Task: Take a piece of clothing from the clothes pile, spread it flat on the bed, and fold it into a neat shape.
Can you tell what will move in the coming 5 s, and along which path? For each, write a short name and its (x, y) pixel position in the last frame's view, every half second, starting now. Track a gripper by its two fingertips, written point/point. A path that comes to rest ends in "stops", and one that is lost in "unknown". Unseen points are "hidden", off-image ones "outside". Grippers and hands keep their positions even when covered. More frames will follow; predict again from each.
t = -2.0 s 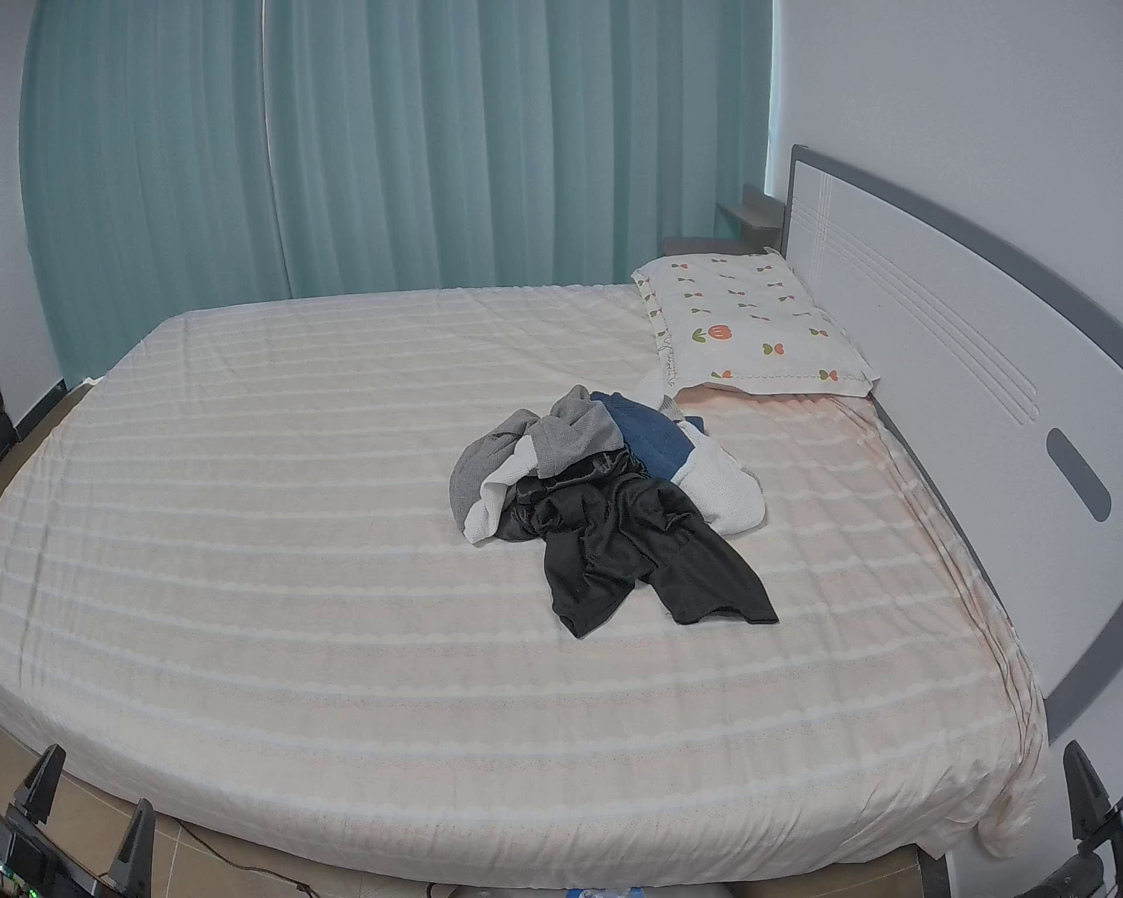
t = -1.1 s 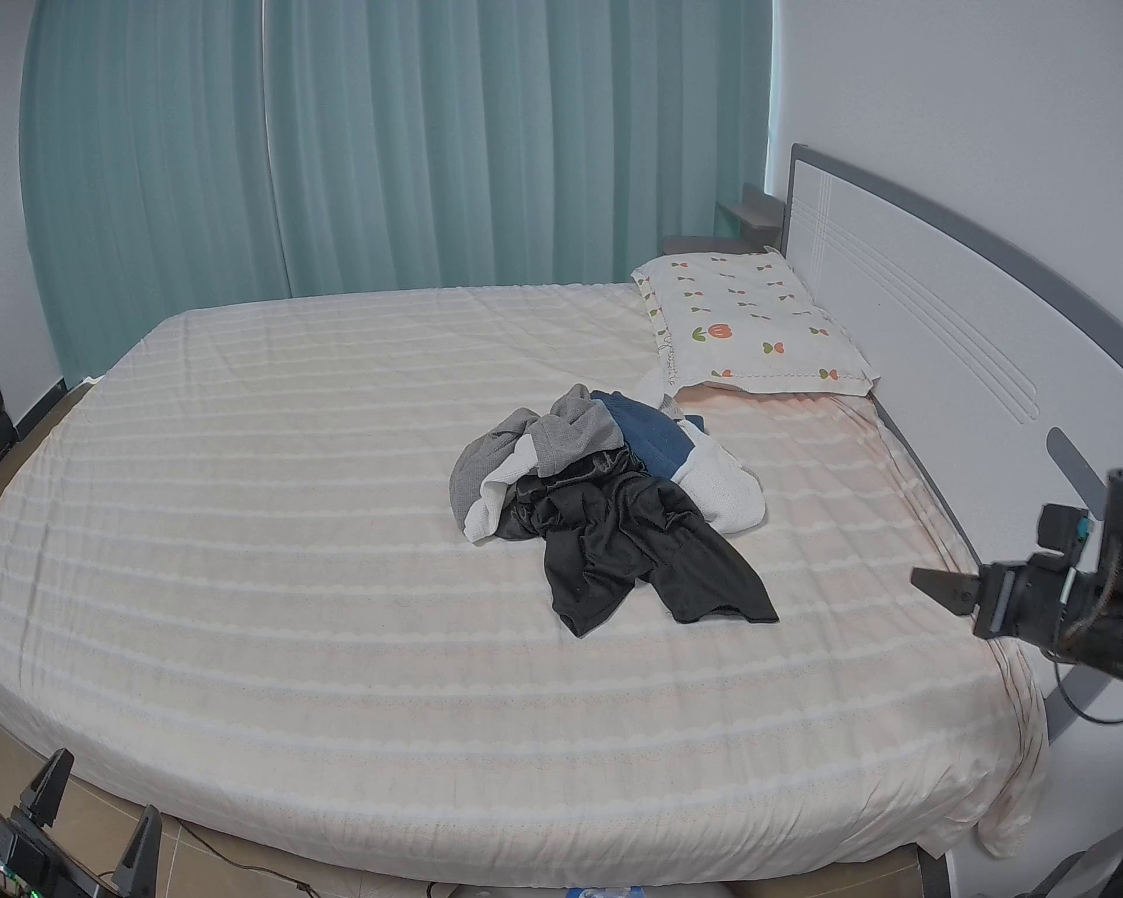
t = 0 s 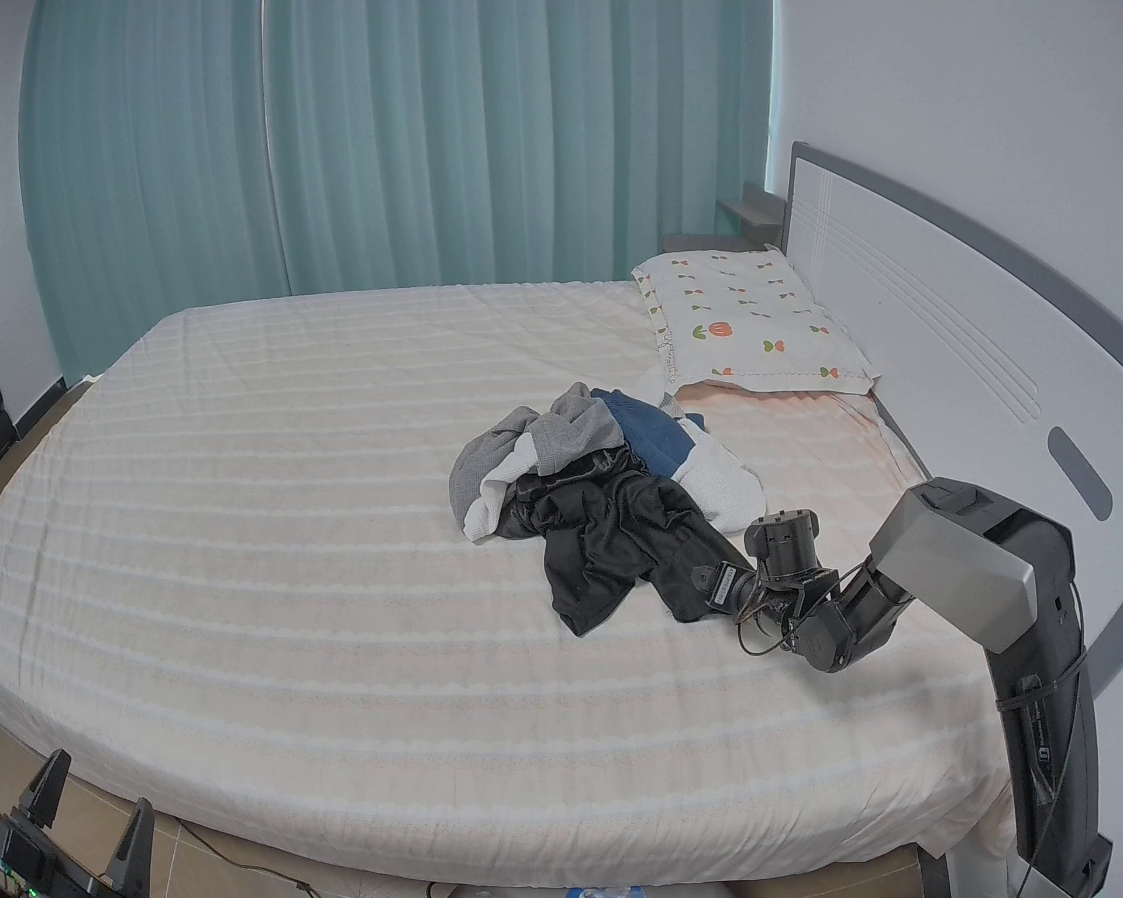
black T-shirt: (639, 547) (639, 547) (635, 545) (631, 551) (648, 593) (656, 610) stops
robot's left gripper: (65, 752)/(143, 800) (65, 752)/(143, 800) (65, 752)/(143, 799) (66, 752)/(143, 800) (64, 750)/(145, 801) (31, 682)/(109, 741) (172, 641)/(260, 706) (363, 613)/(462, 658) (552, 657)/(650, 697) (518, 635)/(615, 661) (498, 594)/(589, 604)
robot's right gripper: (703, 565)/(766, 589) (698, 581)/(763, 595) (725, 583)/(729, 584) (714, 586)/(718, 587) (759, 654)/(763, 655) (773, 670)/(776, 671) (761, 660)/(765, 660) (745, 642)/(748, 643) (721, 606)/(725, 606) (748, 571)/(751, 571) (753, 568)/(756, 568)

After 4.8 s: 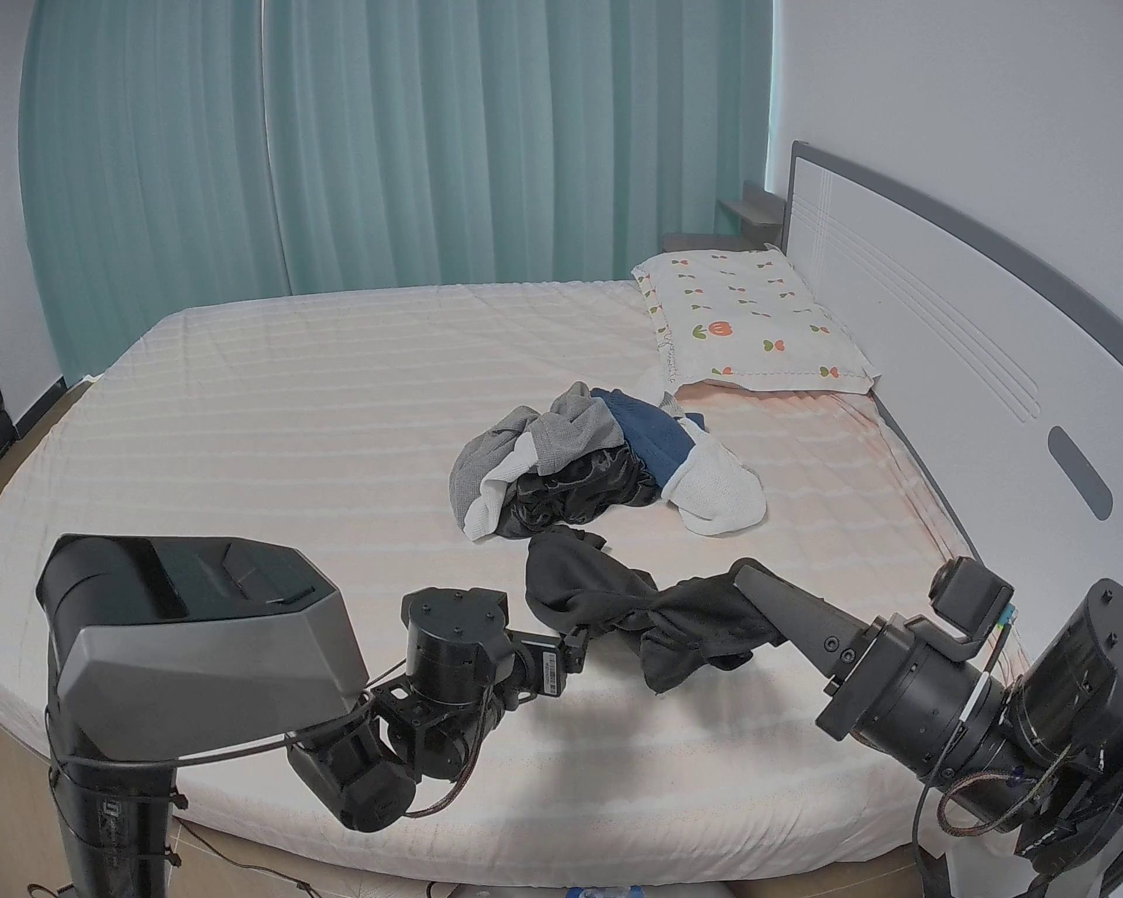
black T-shirt: (646, 610) (655, 605) (660, 605) (658, 611) (660, 593) (675, 575) (699, 587) (686, 622) (648, 659) (631, 662) (619, 670)
robot's left gripper: (490, 604)/(583, 618) (505, 559)/(591, 563) (443, 560)/(522, 556) (489, 605)/(571, 615) (499, 641)/(580, 655) (504, 592)/(590, 599) (488, 581)/(557, 580) (512, 618)/(518, 618) (455, 610)/(462, 608) (425, 593)/(431, 589) (429, 612)/(435, 609)
robot's right gripper: (754, 568)/(757, 568) (749, 573)/(753, 573) (776, 546)/(778, 547) (769, 554)/(772, 555) (758, 505)/(761, 507) (710, 445)/(713, 446) (804, 432)/(806, 434) (793, 472)/(795, 474) (785, 514)/(787, 517) (779, 567)/(782, 569) (772, 580)/(775, 582)

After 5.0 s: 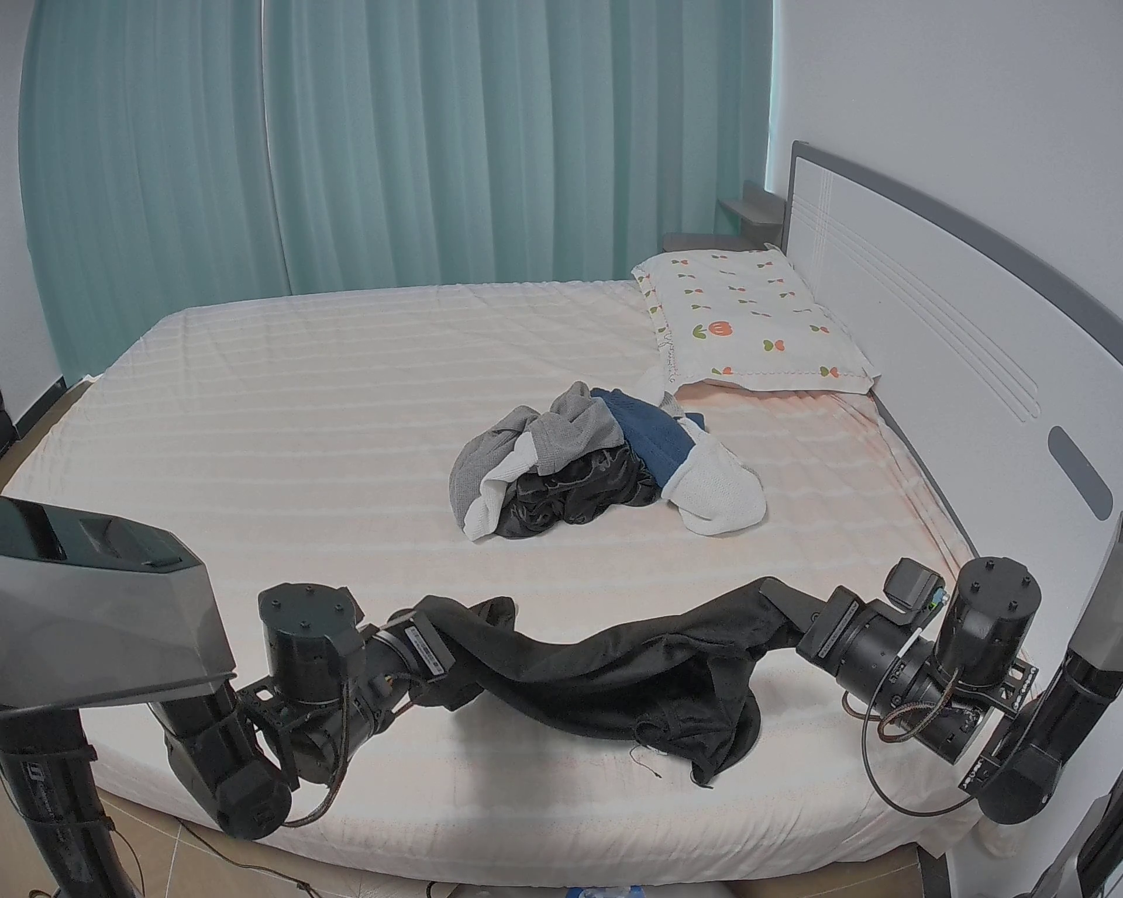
black T-shirt: (619, 670) (616, 686) (605, 672) (607, 670) (607, 665) (589, 658) (572, 651) (583, 638) (586, 643) (604, 625) (659, 590)
robot's left gripper: (429, 612)/(435, 609) (433, 631)/(440, 628) (428, 630)/(435, 627) (422, 631)/(428, 628) (393, 609)/(400, 606) (361, 587)/(368, 584) (349, 587)/(355, 584) (349, 594)/(354, 590) (352, 601)/(358, 597) (370, 615)/(376, 611) (359, 575)/(365, 572)
robot's right gripper: (772, 580)/(775, 582) (768, 597)/(771, 599) (763, 605)/(766, 607) (766, 600)/(769, 602) (777, 567)/(780, 570) (751, 520)/(755, 522) (753, 533)/(757, 535) (769, 502)/(773, 504) (784, 492)/(788, 494) (802, 504)/(806, 506) (903, 400)/(905, 402)

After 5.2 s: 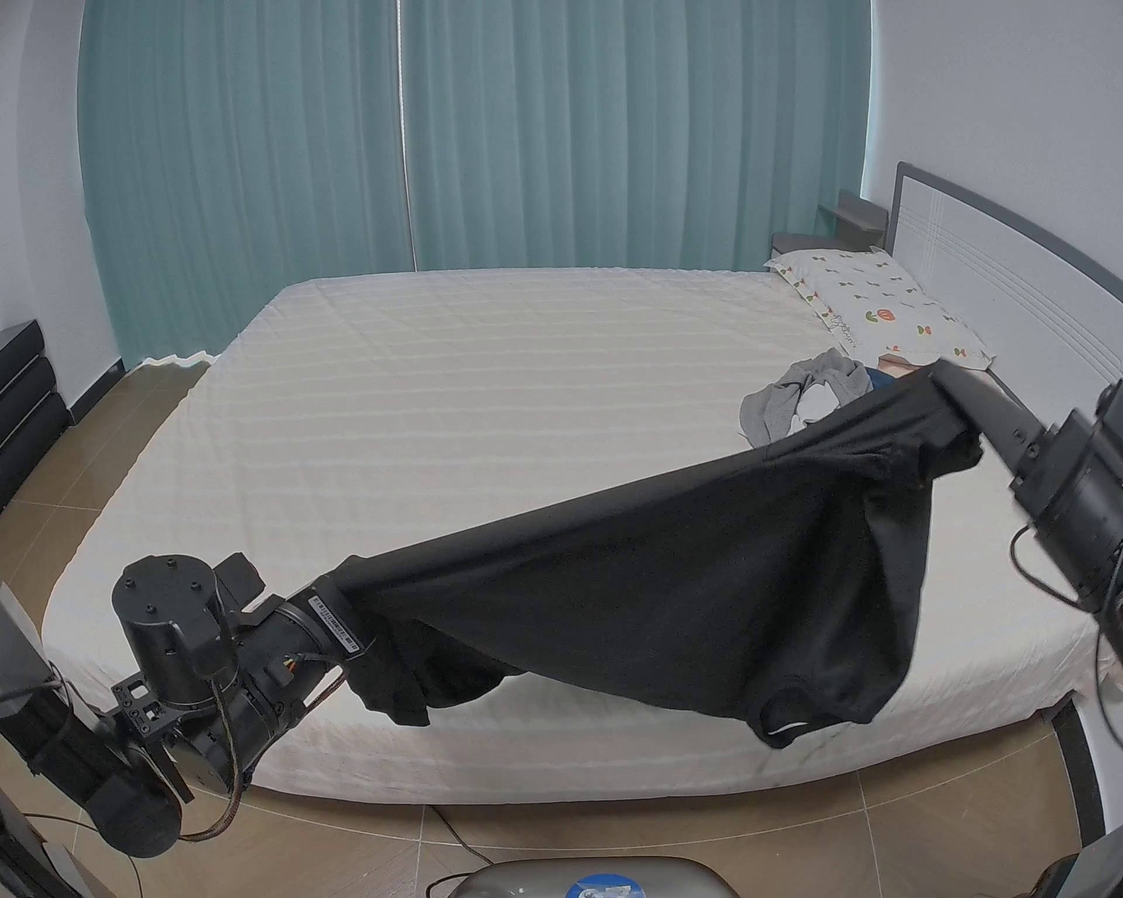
black T-shirt: (690, 575) (721, 509) (680, 546) (638, 584) (603, 625) (595, 660) (590, 666) (590, 666) (590, 666) (588, 659) (587, 652)
robot's left gripper: (356, 572)/(362, 569) (362, 573)/(369, 567) (362, 485)/(367, 478) (407, 512)/(412, 506) (444, 561)/(449, 556) (437, 590)/(478, 542) (386, 583)/(429, 525) (386, 625)/(438, 570) (354, 588)/(395, 519) (359, 671)/(403, 604) (359, 700)/(403, 635)
robot's right gripper: (952, 357)/(954, 360) (1021, 183)/(1021, 188) (954, 131)/(956, 137) (843, 208)/(847, 212) (759, 374)/(763, 376) (711, 464)/(738, 476) (716, 503)/(774, 528) (727, 618)/(786, 636) (725, 688)/(784, 699) (725, 728)/(785, 737) (718, 720)/(780, 730)

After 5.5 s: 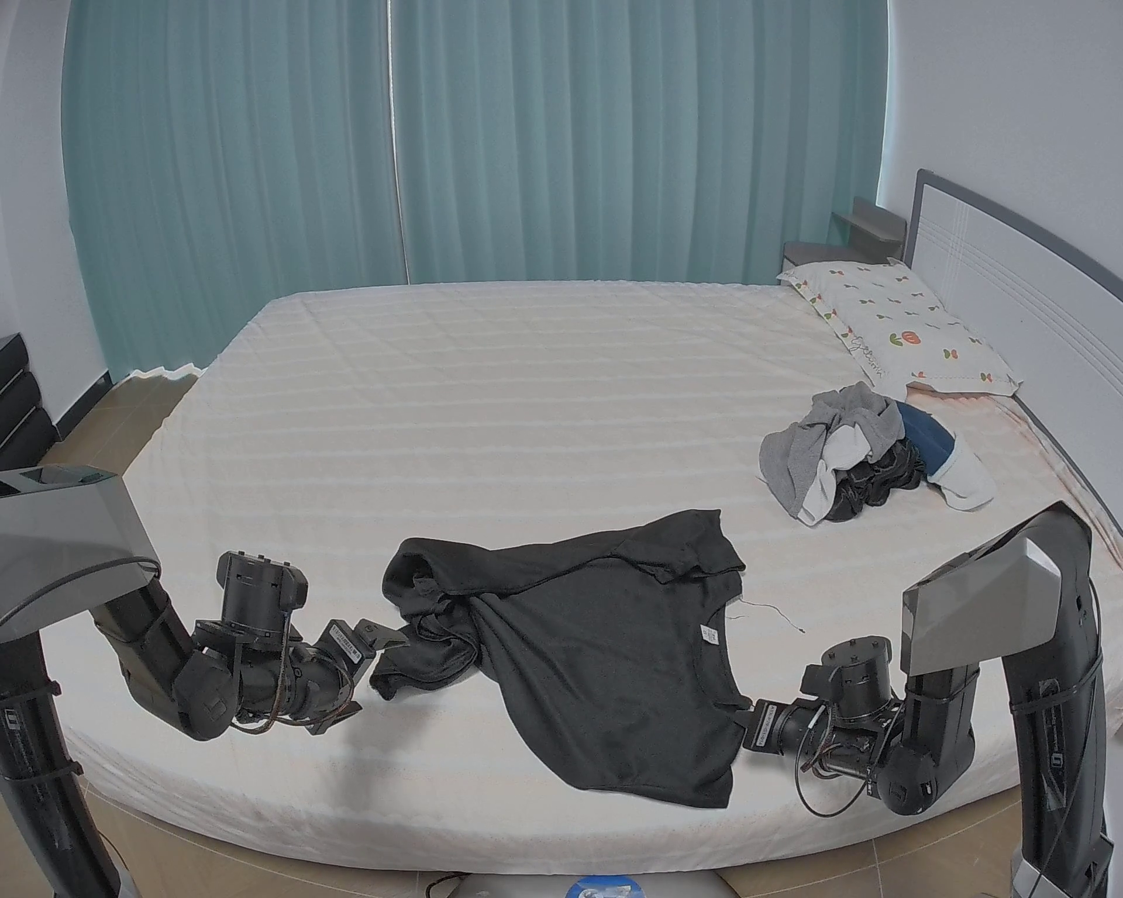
black T-shirt: (586, 645) (608, 635) (622, 624) (623, 621) (621, 623) (618, 624) (609, 626) (609, 628) (605, 651) (597, 670) (591, 683)
robot's left gripper: (360, 704)/(405, 640) (355, 707)/(402, 646) (362, 693)/(415, 641) (360, 687)/(417, 642) (386, 674)/(403, 665) (369, 666)/(371, 663) (337, 664)/(340, 660) (336, 668)/(339, 664) (322, 718)/(326, 716) (304, 774)/(309, 773) (301, 773)/(306, 773)
robot's right gripper: (740, 708)/(744, 709) (813, 654)/(816, 656) (844, 586)/(847, 588) (848, 563)/(853, 567) (817, 580)/(855, 615) (793, 663)/(839, 683) (767, 654)/(815, 671) (809, 671)/(811, 672) (847, 680)/(850, 681) (861, 739)/(864, 739) (875, 730)/(878, 730)

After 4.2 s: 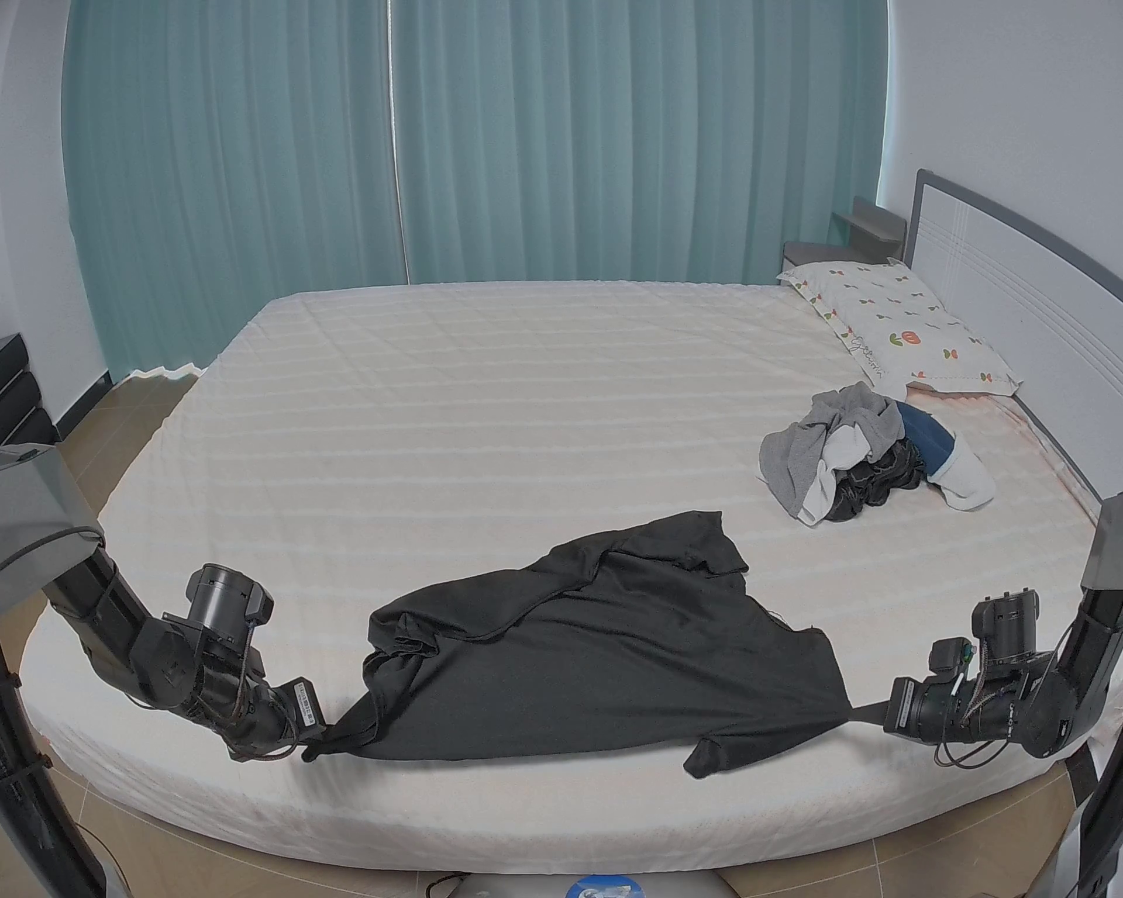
black T-shirt: (600, 663) (594, 676) (589, 687) (587, 691) (586, 695) (586, 695) (586, 695) (586, 695) (586, 697) (586, 707) (586, 717)
robot's left gripper: (314, 737)/(318, 735) (301, 778)/(306, 777) (303, 779)/(309, 778) (288, 775)/(363, 757) (321, 746)/(382, 709) (320, 669)/(337, 652) (347, 698)/(350, 696) (332, 713)/(372, 676) (322, 706)/(367, 662) (326, 704)/(371, 658) (341, 683)/(395, 639)
robot's right gripper: (854, 707)/(856, 708) (870, 734)/(873, 734) (871, 752)/(874, 751) (827, 738)/(883, 735) (801, 686)/(851, 708) (797, 668)/(846, 693) (807, 653)/(850, 694) (800, 671)/(843, 711) stops

